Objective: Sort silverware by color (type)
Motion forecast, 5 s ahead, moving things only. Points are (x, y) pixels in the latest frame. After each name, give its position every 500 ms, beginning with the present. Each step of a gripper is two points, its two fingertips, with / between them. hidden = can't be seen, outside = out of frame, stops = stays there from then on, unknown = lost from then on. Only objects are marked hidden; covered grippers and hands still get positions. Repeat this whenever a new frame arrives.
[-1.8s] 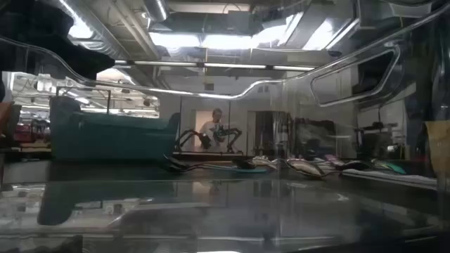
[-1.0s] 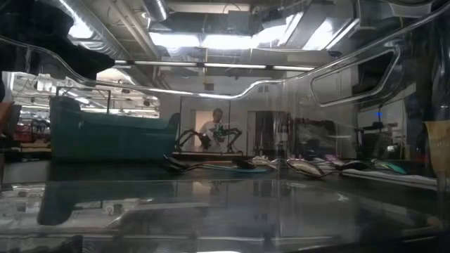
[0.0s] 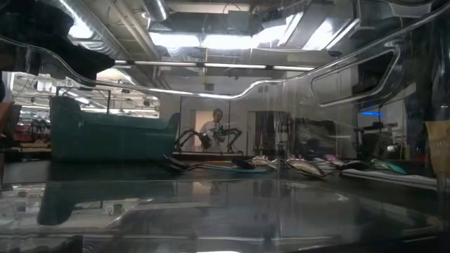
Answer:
robot's right gripper: (381, 67)/(369, 73) (370, 69)/(361, 76) (357, 50)/(348, 69) (349, 27)/(346, 44) (343, 47)/(352, 56) (352, 96)/(365, 98) (356, 127)/(368, 127) (362, 150)/(372, 149) (364, 164)/(374, 161) (368, 170)/(377, 167) (368, 170)/(374, 169)

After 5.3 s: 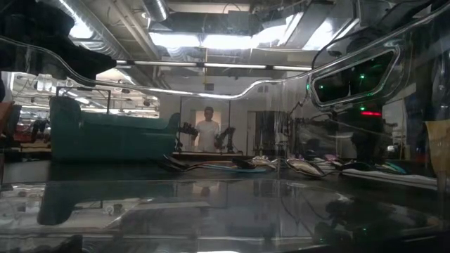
grey utensil: (362, 166) (362, 166) (362, 166) (366, 159) (341, 130) (304, 105) (272, 85) (248, 65) (244, 60) (242, 57) (243, 57)
robot's left gripper: (116, 65)/(112, 62) (116, 65)/(112, 62) (116, 65)/(112, 62) (116, 65)/(112, 62) (117, 63)/(112, 61) (121, 35)/(119, 30) (132, 50)/(132, 45) (155, 48)/(156, 43) (196, 56)/(199, 52) (232, 54)/(236, 51) (239, 50)/(242, 47)
robot's right gripper: (368, 170)/(372, 169) (369, 170)/(371, 170) (371, 170)/(371, 170) (371, 158)/(371, 158) (348, 132)/(348, 132) (306, 115)/(306, 115) (274, 95)/(274, 95) (258, 79)/(258, 79) (253, 73)/(253, 73) (249, 69)/(249, 69) (251, 67)/(251, 67)

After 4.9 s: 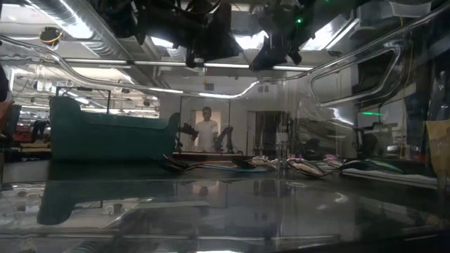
grey utensil: (243, 57) (244, 56) (245, 56) (245, 56) (245, 56) (244, 58) (243, 58) (200, 57) hidden hidden hidden
robot's left gripper: (239, 50)/(242, 47) (239, 43)/(243, 40) (239, 40)/(243, 36) (239, 40)/(243, 36) (241, 38)/(242, 37) (240, 39)/(241, 38) (240, 38)/(240, 37) (202, 44)/(203, 44) (148, 72)/(149, 72) (137, 106)/(137, 106) (130, 136)/(131, 136)
robot's right gripper: (252, 69)/(252, 69) (251, 64)/(251, 64) (249, 62)/(249, 62) (246, 60)/(246, 60) (246, 61)/(246, 61) (246, 60)/(248, 62) (249, 62)/(253, 65) (276, 54)/(280, 56) (281, 54)/(284, 56) (293, 72)/(297, 74) (305, 83)/(310, 84)

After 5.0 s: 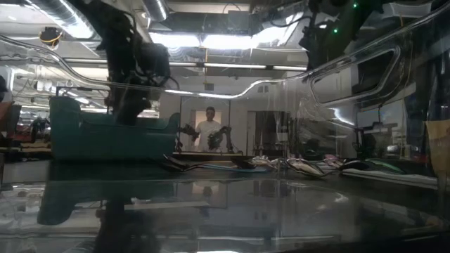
pink utensil: (333, 160) (333, 160) (333, 160) (333, 160) (333, 160) (333, 160) (333, 160) (333, 160) (333, 158) (331, 154) (329, 149)
robot's left gripper: (130, 136)/(131, 136) (127, 146)/(128, 147) (128, 145)/(130, 147) (125, 142)/(126, 144) (136, 109)/(138, 109) (142, 85)/(144, 84) (151, 79)/(152, 77) stops
robot's right gripper: (305, 83)/(310, 84) (304, 86)/(309, 87) (306, 101)/(312, 102) (315, 117)/(321, 117) (315, 119)/(321, 120) (333, 141)/(341, 141) (333, 153)/(341, 153) (336, 165)/(343, 165) (337, 167)/(341, 167) (339, 167)/(340, 167) (337, 162)/(337, 162)

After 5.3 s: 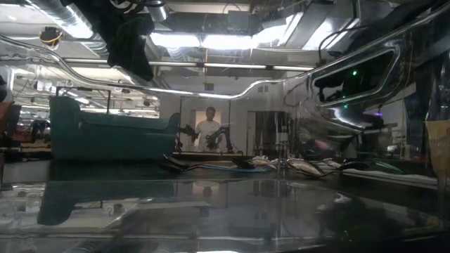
pink utensil: (328, 147) (324, 120) (322, 95) (335, 87) (355, 91) hidden hidden hidden hidden hidden hidden
robot's left gripper: (151, 79)/(152, 77) (158, 73)/(160, 71) stops
robot's right gripper: (339, 149)/(339, 149) (326, 115)/(326, 115) (332, 91)/(332, 91) (390, 68)/(390, 68) outside outside outside outside outside outside outside

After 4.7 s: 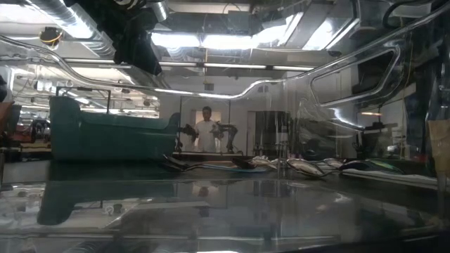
robot's left gripper: (159, 73)/(161, 71) (159, 73)/(161, 71) (159, 73)/(161, 71) (170, 62)/(172, 59) (188, 46)/(189, 42) (228, 27)/(227, 22) (238, 67)/(238, 64) (239, 110)/(239, 109) (234, 140)/(232, 141) (224, 151)/(221, 154) (220, 163)/(217, 165)
robot's right gripper: outside outside outside (402, 36)/(407, 44) (378, 30)/(380, 38) (357, 54)/(360, 59) (330, 61)/(333, 64) (321, 89)/(324, 91) (311, 100)/(315, 101) stops

